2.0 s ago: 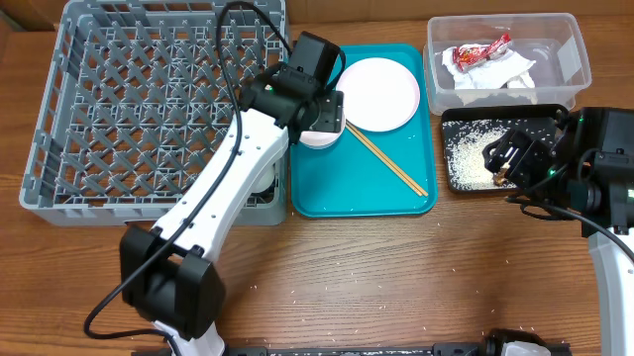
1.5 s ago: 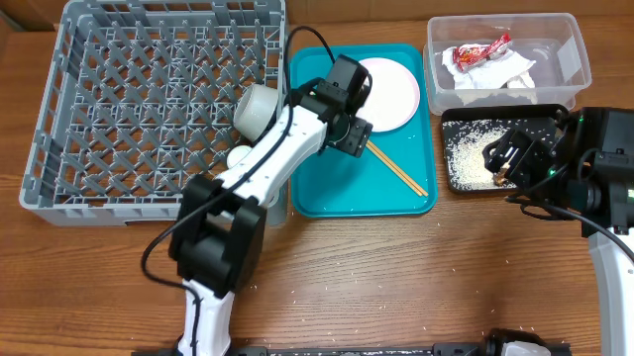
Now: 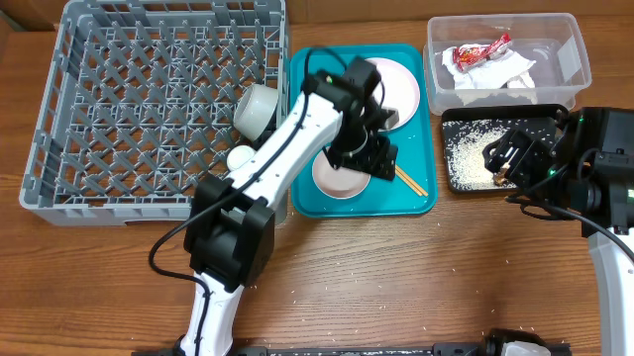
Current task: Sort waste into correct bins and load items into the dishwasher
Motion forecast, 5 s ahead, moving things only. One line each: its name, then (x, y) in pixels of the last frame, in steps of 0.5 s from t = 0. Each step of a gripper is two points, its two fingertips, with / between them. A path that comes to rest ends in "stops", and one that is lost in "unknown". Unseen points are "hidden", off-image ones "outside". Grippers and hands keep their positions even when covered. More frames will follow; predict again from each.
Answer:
small pink bowl: (341, 172) (340, 174) (339, 176) (334, 158) (275, 108) (187, 49) (188, 22) (213, 35) (219, 32) (225, 29) (229, 31)
robot's left gripper: (363, 167)/(392, 175) (311, 125)/(338, 141) (314, 159)/(325, 167) (315, 161)/(315, 162) (235, 98)/(235, 98) (158, 85)/(158, 85) (184, 19)/(184, 19) (203, 42)/(203, 42) (215, 37)/(215, 37) (219, 30)/(219, 30) (216, 30)/(216, 30)

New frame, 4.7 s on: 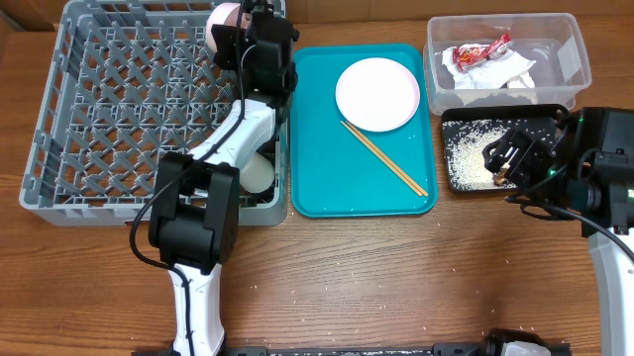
small pink bowl: (227, 28) (230, 33) (236, 37) (243, 43) (252, 50) (253, 60) (255, 64) stops
pink plate: (377, 94) (377, 94) (377, 94) (377, 94) (377, 94) (377, 94) (377, 94) (377, 94) (377, 94) (371, 99) (366, 102)
robot's left gripper: (215, 30)/(215, 30) (218, 35)/(218, 35) (224, 37)/(224, 37) (224, 40)/(227, 42) (244, 44)/(251, 48) (243, 40)/(261, 51) (282, 41)/(303, 57) (337, 52)/(354, 59) (347, 92)/(366, 90) (334, 107)/(351, 103) (329, 113)/(346, 110)

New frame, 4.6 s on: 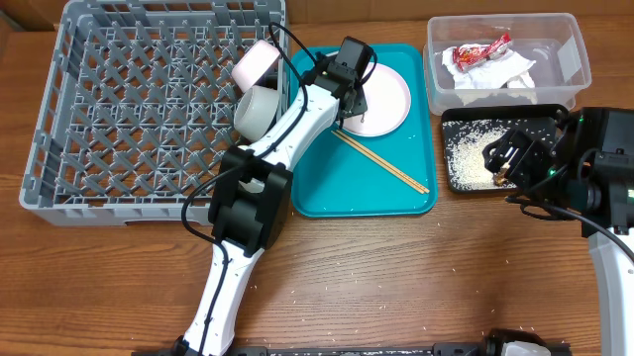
pink plate: (369, 100) (365, 103) (361, 105) (361, 105) (360, 105) (348, 100) (317, 83) (306, 75) (265, 19) hidden (195, 36)
robot's left gripper: (334, 107)/(351, 103) (327, 113)/(345, 110) (324, 117)/(341, 115) (314, 113)/(325, 110) (321, 117)/(322, 116) (306, 100)/(306, 100) (299, 73)/(300, 73) (294, 62)/(294, 62) (254, 27)/(254, 27) (149, 12)/(150, 12) (177, 20)/(177, 20)

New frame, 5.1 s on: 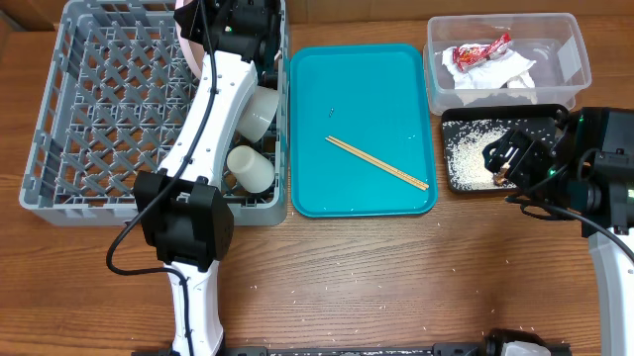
pink plate: (195, 36) (185, 36) (194, 45) (201, 54) hidden (204, 53) stops
robot's left gripper: (178, 18)/(178, 18) (166, 18)/(166, 18) (177, 30)/(177, 30) (172, 36)/(198, 47) (249, 18)/(291, 28) (370, 111)/(416, 117) (366, 151)/(397, 146) (362, 153)/(391, 144) (371, 160)/(402, 153) (371, 156)/(402, 148) (371, 153)/(402, 144)

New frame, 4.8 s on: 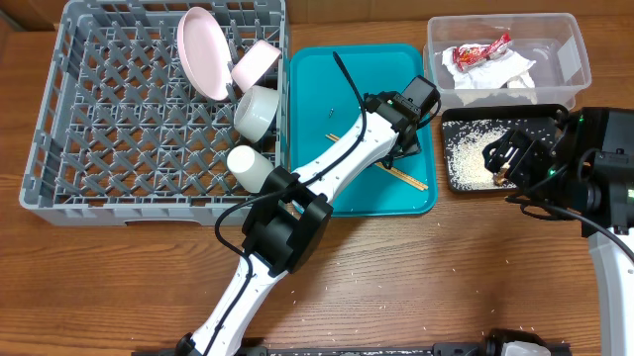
wooden chopstick: (378, 161) (378, 161) (380, 159) (335, 136) (289, 114) (244, 91) (227, 98) (212, 103) (222, 117) hidden hidden
wooden chopstick: (374, 163) (374, 163) (372, 167) (360, 164) (348, 162) (336, 159) stops
robot's left gripper: (370, 155)/(402, 146) (370, 153)/(401, 143) (373, 159)/(405, 150) (387, 155)/(387, 155) (363, 107)/(363, 107) (239, 84)/(240, 84) (218, 102)/(218, 102) (209, 105)/(211, 105) (189, 107)/(219, 109) (301, 115)/(338, 108) (349, 171)/(370, 162)

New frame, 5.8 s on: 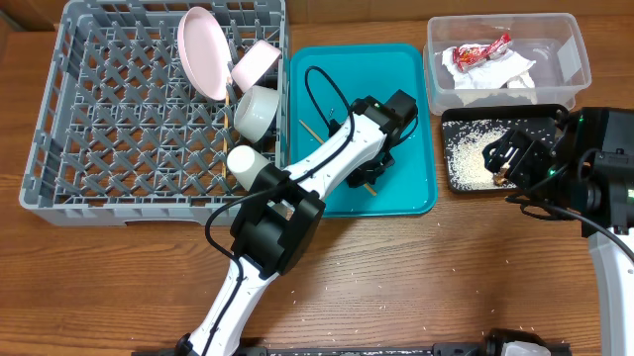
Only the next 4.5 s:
wooden chopstick: (338, 158) (331, 137) (264, 68) (243, 79) (233, 110) (223, 141) hidden hidden (225, 139) (225, 139)
robot's left gripper: (355, 180)/(361, 176) (350, 172)/(351, 172) (281, 119)/(282, 119) (206, 124)/(206, 124) (193, 140)/(229, 144) (192, 137)/(241, 134) (239, 144)/(297, 145) (233, 168)/(291, 169) (236, 188)/(291, 187) (247, 194)/(299, 193)
robot's right gripper: (485, 152)/(527, 181) (485, 152)/(527, 181) (485, 152)/(527, 181) (485, 152)/(527, 181) (485, 152)/(528, 181) (485, 152)/(528, 181) (485, 152)/(527, 181) (484, 152)/(527, 181) (461, 174)/(510, 187) (468, 182)/(517, 193)

